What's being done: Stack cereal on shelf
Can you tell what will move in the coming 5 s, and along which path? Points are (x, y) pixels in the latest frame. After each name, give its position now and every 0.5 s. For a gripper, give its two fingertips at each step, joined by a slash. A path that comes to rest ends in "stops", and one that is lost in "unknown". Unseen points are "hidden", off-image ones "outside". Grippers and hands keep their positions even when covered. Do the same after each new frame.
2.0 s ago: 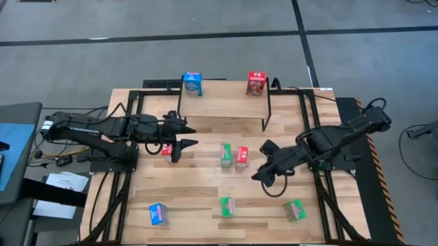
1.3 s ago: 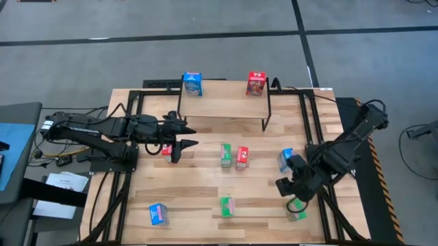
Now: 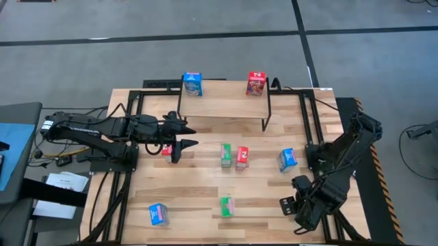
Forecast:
robot's right gripper: (292, 207)/(304, 204) (293, 207)/(306, 204) (292, 209)/(304, 205) (292, 206)/(304, 202) (292, 210)/(304, 205) (292, 212)/(304, 207) (293, 210)/(306, 205) (293, 211)/(305, 207) (295, 210)/(303, 207) (289, 204)/(297, 200) (277, 188)/(284, 182)

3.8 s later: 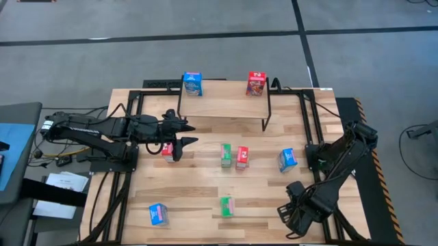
green cereal box: hidden hidden hidden (259, 177) (244, 164) (232, 153) (227, 152) (224, 152) (224, 151) (224, 151) (226, 148)
robot's left gripper: (196, 129)/(198, 139) (196, 128)/(198, 137) (197, 127)/(199, 140) (205, 126)/(206, 140) (216, 133)/(216, 148) (223, 141)/(221, 155) (224, 145)/(221, 159) stops
robot's right gripper: (295, 211)/(303, 207) (292, 209)/(301, 205) (285, 196)/(293, 191) (264, 173)/(269, 166) (247, 156)/(250, 147) (238, 153)/(239, 144) (236, 153)/(236, 144) (233, 153)/(234, 144) (233, 153)/(234, 144) (233, 153)/(234, 144) (235, 155)/(236, 141)

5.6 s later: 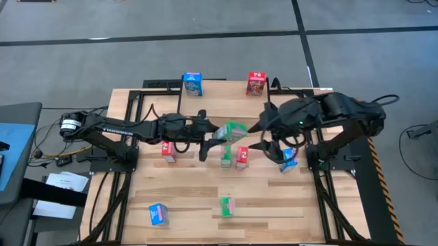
green cereal box: (230, 133) (221, 115) (223, 105) (222, 98) (224, 96) (224, 95) (222, 93) (223, 93) (223, 96) stops
robot's left gripper: (225, 131)/(226, 140) (217, 115)/(218, 123) (220, 105)/(222, 113) (218, 100)/(221, 107) (220, 97)/(224, 104) (220, 97)/(224, 103) (218, 97)/(223, 102) (219, 97)/(223, 102) (220, 99)/(224, 106) stops
robot's right gripper: (249, 149)/(248, 133) (255, 159)/(252, 142) stops

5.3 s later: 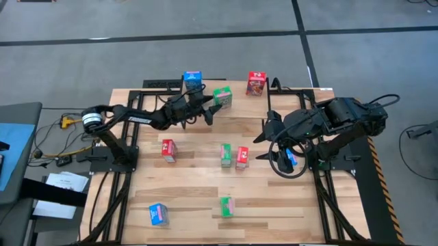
robot's left gripper: (215, 97)/(221, 106) (205, 96)/(213, 106) (207, 107)/(211, 119) (218, 113)/(222, 127) (217, 110)/(222, 122) (218, 111)/(223, 124) (229, 113)/(232, 128) (221, 111)/(226, 124) (223, 110)/(228, 122) (222, 106)/(228, 118) (221, 102)/(228, 114)

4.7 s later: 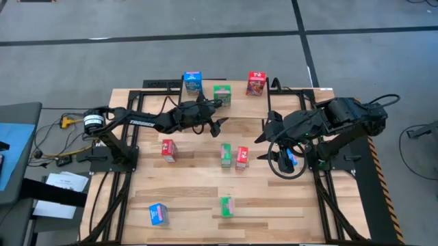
robot's left gripper: (222, 105)/(228, 117) (221, 101)/(227, 113) (221, 101)/(228, 113) (217, 105)/(223, 118) (201, 107)/(205, 122) (195, 113)/(199, 128) (191, 116)/(195, 131) stops
robot's right gripper: (258, 159)/(255, 143) (258, 159)/(255, 143) (257, 159)/(255, 143) (250, 154)/(250, 138) (229, 142)/(229, 126) (222, 128)/(222, 113) (236, 129)/(236, 116) (220, 123)/(223, 111) (215, 119)/(220, 108) (219, 112)/(224, 101) (221, 108)/(228, 98)

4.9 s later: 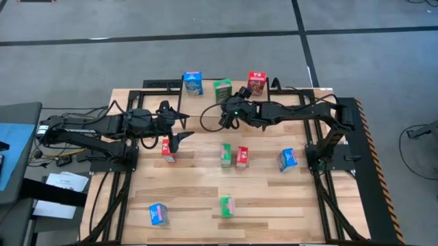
robot's right gripper: (221, 107)/(228, 97) (215, 113)/(222, 103) (211, 115)/(218, 105) (213, 114)/(220, 105) (211, 108)/(219, 99) (210, 106)/(219, 97) (211, 102)/(220, 94) (212, 106)/(220, 97) (217, 109)/(226, 100) stops

